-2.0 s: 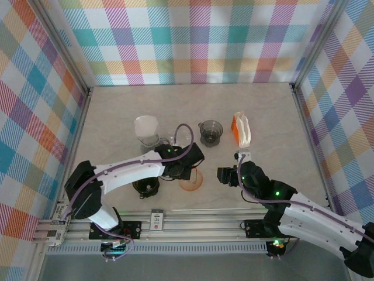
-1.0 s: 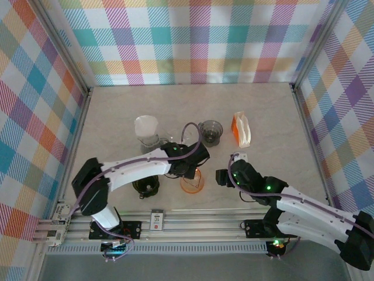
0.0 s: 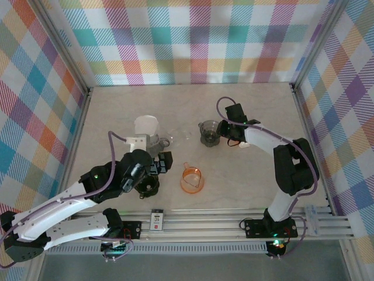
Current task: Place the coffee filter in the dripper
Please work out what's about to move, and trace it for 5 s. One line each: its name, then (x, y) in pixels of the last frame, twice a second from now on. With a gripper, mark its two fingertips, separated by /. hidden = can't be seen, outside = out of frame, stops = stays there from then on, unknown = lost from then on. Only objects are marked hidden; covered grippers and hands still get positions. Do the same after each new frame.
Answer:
smoky grey dripper: (210, 133) (210, 133) (213, 142) (194, 167) (192, 172) stops
robot's left gripper: (145, 153)/(168, 153) (140, 156)/(163, 155) (140, 158)/(162, 157) (140, 160)/(162, 159) (139, 161)/(161, 159) (139, 161)/(161, 159) (142, 162)/(164, 161) (144, 163)/(166, 162) stops
robot's right gripper: (220, 130)/(228, 133) (221, 130)/(222, 131) (225, 139)/(225, 139) (206, 160)/(207, 160) (202, 164)/(203, 164) (196, 163)/(209, 162) (219, 137)/(232, 138) (235, 124)/(242, 125) (235, 127)/(240, 127) stops

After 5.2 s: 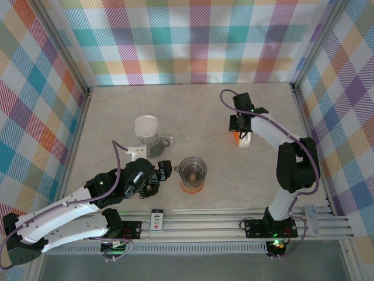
white paper coffee filter: (241, 129) (241, 130) (237, 135) (227, 144) (213, 155) (201, 163) (196, 166) stops
robot's left gripper: (146, 163)/(167, 163) (146, 164)/(167, 163) (146, 164)/(168, 163) (146, 164)/(168, 163) (147, 165)/(169, 164) (147, 165)/(168, 165) (146, 165)/(168, 165) (146, 165)/(168, 165) (153, 163)/(174, 164) (163, 162)/(180, 163) (165, 163)/(181, 164)
robot's right gripper: (238, 126)/(238, 126) (239, 125)/(239, 125) (237, 133)/(237, 133) (231, 143)/(231, 143) (215, 157)/(215, 157) (198, 160)/(199, 160) (189, 164)/(190, 163) (184, 167)/(193, 163) (196, 164)/(211, 157) (195, 162)/(204, 157) (198, 158)/(199, 158)

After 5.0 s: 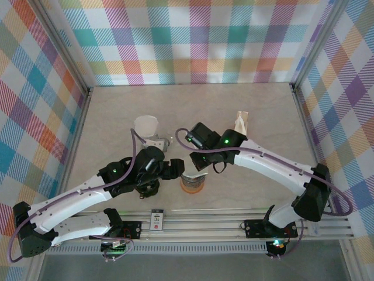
robot's left gripper: (165, 163)/(181, 164) (169, 167)/(182, 167) (170, 168)/(181, 168) stops
robot's right gripper: (198, 158)/(198, 158) (197, 160)/(198, 159) (191, 163)/(204, 155) (196, 171)/(211, 163) (194, 168)/(210, 161) (193, 171)/(209, 163) stops

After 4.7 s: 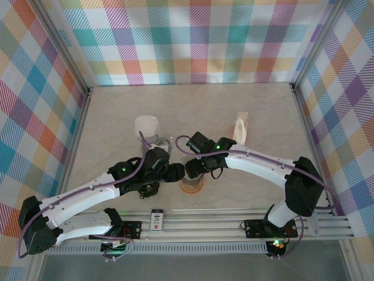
robot's left gripper: (171, 170)/(182, 170) (171, 170)/(181, 170) (172, 170)/(181, 170) (172, 170)/(181, 170) (171, 170)/(182, 170) (165, 166)/(179, 165) (131, 182)/(142, 177) (131, 189)/(139, 185) (135, 187)/(139, 185) (139, 185)/(140, 184) (140, 179)/(140, 178)
robot's right gripper: (192, 172)/(208, 164) (191, 171)/(208, 163) (191, 172)/(208, 164) (192, 170)/(209, 162) (197, 160)/(215, 152) (200, 159)/(219, 153) (207, 164)/(225, 158) (210, 166)/(228, 160) (214, 166)/(233, 161) (218, 179)/(235, 176) (208, 190)/(219, 187)

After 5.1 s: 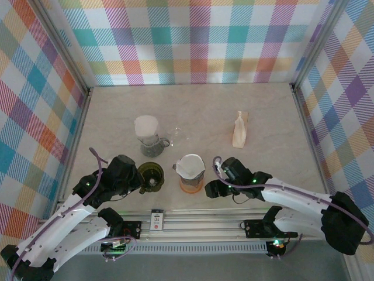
orange glass carafe: (192, 180) (186, 176) (181, 173) (170, 166) stops
smoky grey dripper: (191, 170) (185, 166) (179, 162) (168, 154) stops
white paper coffee filter: (190, 166) (184, 162) (178, 158) (166, 149) stops
dark green dripper: (150, 177) (150, 182) (150, 187) (150, 188) (155, 188) (173, 191) (178, 192) (180, 192) stops
clear glass carafe: (180, 138) (180, 138) (180, 138) (180, 138) (180, 138) (180, 138) (180, 138) (180, 138) (180, 138) (187, 139) (196, 142)
robot's left gripper: (140, 180)/(141, 179) (139, 186)/(140, 186) (139, 189)/(140, 189) (139, 190)/(140, 190) (143, 189)/(143, 189) (163, 192)/(164, 192) (170, 191)/(171, 191) stops
robot's right gripper: (206, 191)/(216, 188) (199, 190)/(206, 187) (189, 182)/(195, 179) (175, 172)/(181, 169) (185, 179)/(195, 175) (207, 167)/(220, 164) (189, 139)/(203, 135) (175, 126)/(185, 123) (174, 125)/(182, 123) (180, 126)/(183, 125) (199, 132)/(200, 132)

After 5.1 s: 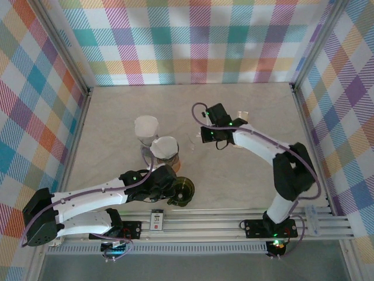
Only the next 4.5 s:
dark green dripper: (181, 191) (179, 185) (177, 180) (181, 177) (188, 175) (195, 174) stops
clear glass carafe: (198, 142) (198, 160) (199, 177) (200, 184) stops
robot's left gripper: (171, 191)/(171, 190) (170, 187)/(171, 187) (168, 177)/(169, 177) (165, 177)/(166, 177) (175, 177)/(176, 177) (184, 172)/(186, 172) (186, 172)/(187, 172) (185, 172)/(186, 172) (177, 174)/(189, 171) (173, 164)/(191, 160)
robot's right gripper: (203, 134)/(204, 134) (222, 155)/(222, 154) (208, 173)/(209, 172) (200, 176)/(206, 174) (220, 160)/(234, 158) (227, 165)/(243, 164) stops

